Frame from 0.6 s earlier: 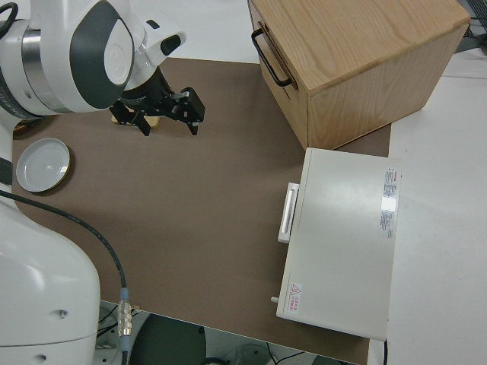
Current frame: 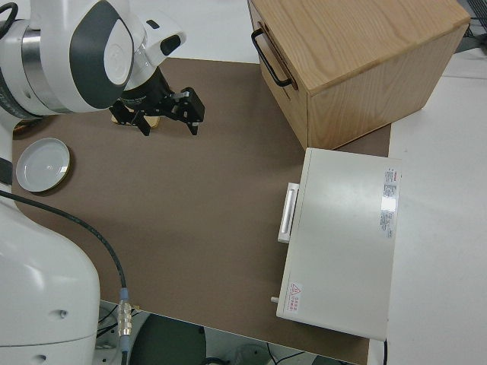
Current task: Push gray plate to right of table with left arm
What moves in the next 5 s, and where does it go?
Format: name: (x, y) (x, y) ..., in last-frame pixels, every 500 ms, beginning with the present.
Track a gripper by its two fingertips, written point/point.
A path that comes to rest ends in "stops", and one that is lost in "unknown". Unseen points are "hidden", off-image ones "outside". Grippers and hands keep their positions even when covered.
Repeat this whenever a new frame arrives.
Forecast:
left gripper: outside outside outside outside outside outside (16, 171)/(2, 181) (22, 175)/(6, 184) (27, 179)/(11, 187) (30, 181)/(16, 188) (31, 181)/(21, 186)

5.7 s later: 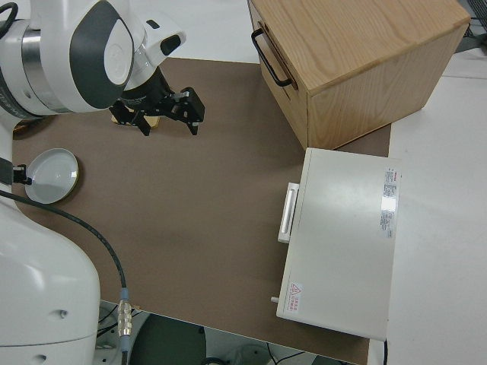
gray plate: (52, 176) (61, 177) (83, 182) (111, 187) (139, 192) (163, 198) (169, 199) (172, 199) stops
left gripper: (31, 182)/(28, 184) (40, 185)/(37, 187) (61, 190)/(58, 193) (88, 197)/(85, 200) (115, 204)/(112, 207) (140, 211)/(137, 214) (149, 209)/(137, 215) (154, 204)/(132, 216) (145, 192)/(115, 205) (122, 172)/(89, 182) outside

